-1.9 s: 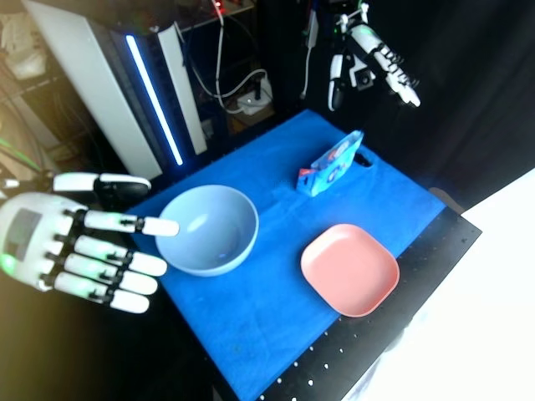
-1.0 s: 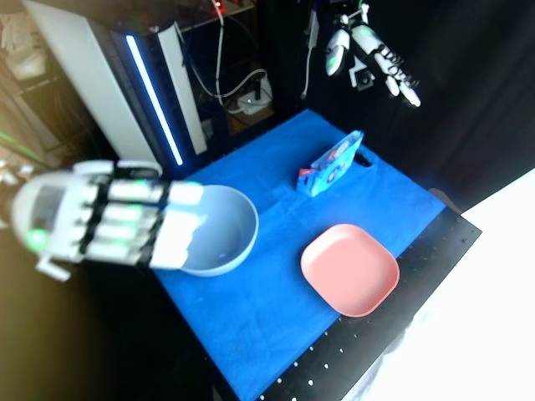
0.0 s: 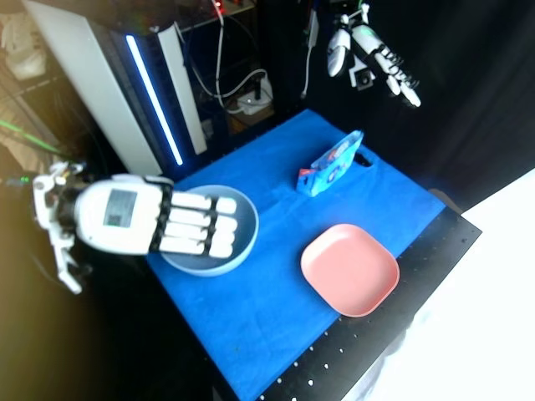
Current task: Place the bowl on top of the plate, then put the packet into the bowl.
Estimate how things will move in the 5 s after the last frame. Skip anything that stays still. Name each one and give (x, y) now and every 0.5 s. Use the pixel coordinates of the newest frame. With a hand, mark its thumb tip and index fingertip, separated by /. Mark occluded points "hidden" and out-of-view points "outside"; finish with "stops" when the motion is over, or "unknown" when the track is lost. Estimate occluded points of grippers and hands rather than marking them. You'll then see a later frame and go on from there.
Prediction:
light blue bowl: (207, 231) (203, 236) (210, 236) (201, 246) (210, 249) (219, 252) (225, 248) (224, 247) (215, 257) (203, 271) (195, 274)
left robot hand: (173, 185)/(235, 206) (177, 202)/(203, 226) (191, 194)/(215, 219) (209, 197)/(211, 222) (220, 190)/(226, 215) (226, 188)/(233, 213) (224, 180)/(253, 211) (217, 177)/(265, 211) (208, 186)/(259, 220) (202, 194)/(255, 227) (199, 181)/(262, 204)

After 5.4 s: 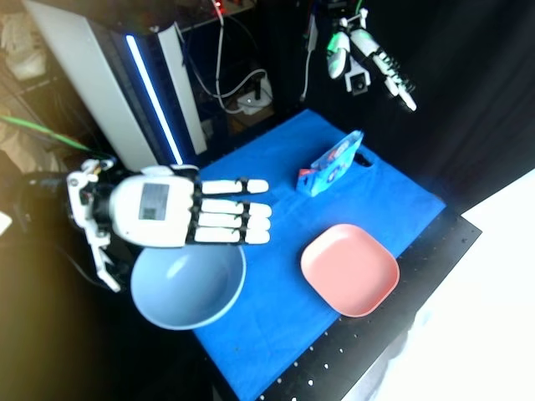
light blue bowl: (188, 277) (188, 277) (188, 277) (188, 277) (186, 277) (187, 278) (175, 286) (189, 283) (226, 272) (289, 262) (326, 258)
left robot hand: (197, 171)/(267, 186) (183, 165)/(252, 174) (170, 183)/(236, 200) (165, 210)/(225, 240) (167, 227)/(223, 261) (171, 234)/(221, 269) (188, 230)/(202, 261) (203, 221)/(216, 247) (231, 204)/(248, 231) (285, 193)/(302, 221) (322, 192)/(336, 219)

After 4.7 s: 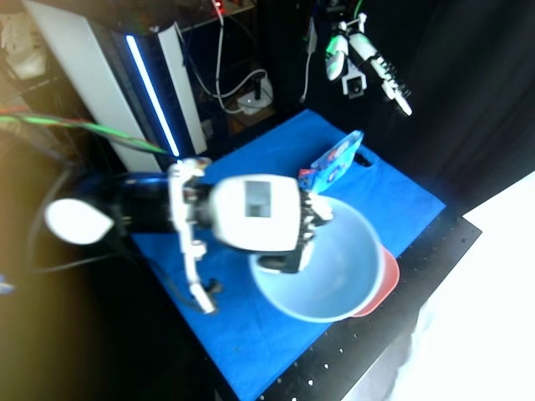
light blue bowl: (318, 259) (332, 257) (346, 256) (354, 254) stops
blue packet: (331, 165) (331, 165) (331, 165) (331, 165) (331, 165) (331, 165) (331, 165) (334, 170) (367, 153) (378, 189) (374, 239)
left robot hand: (312, 192)/(328, 219) (328, 191)/(342, 220) (344, 191)/(357, 220) (332, 181)/(377, 205) (299, 172)/(367, 194) (244, 167)/(309, 194) (217, 157)/(279, 185) (217, 165)/(277, 190) (215, 170)/(273, 198) (218, 179)/(274, 209) (220, 185)/(275, 214)
right robot hand: (332, 79)/(410, 114) (333, 81)/(411, 115) (335, 82)/(411, 115) (335, 81)/(412, 114) (329, 91)/(412, 125) (316, 118)/(411, 152) (312, 144)/(395, 185) (329, 157)/(339, 180) (358, 134)/(373, 158) (368, 169)/(386, 202) (357, 194)/(416, 243)

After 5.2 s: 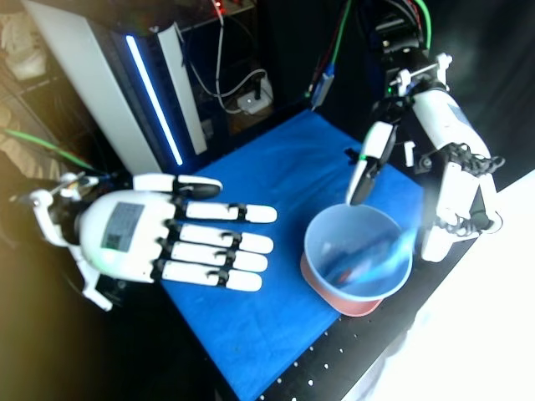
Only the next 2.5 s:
blue packet: (370, 260) (372, 273) (370, 267) stops
left robot hand: (222, 187)/(276, 215) (202, 186)/(248, 219) (168, 185)/(199, 226) (157, 173)/(176, 210) (146, 162)/(154, 194) (135, 150)/(131, 179)
right robot hand: (351, 203)/(430, 259) (346, 164)/(449, 208) (339, 110)/(459, 132) (334, 93)/(454, 114) (330, 75)/(449, 97) (326, 58)/(445, 79)

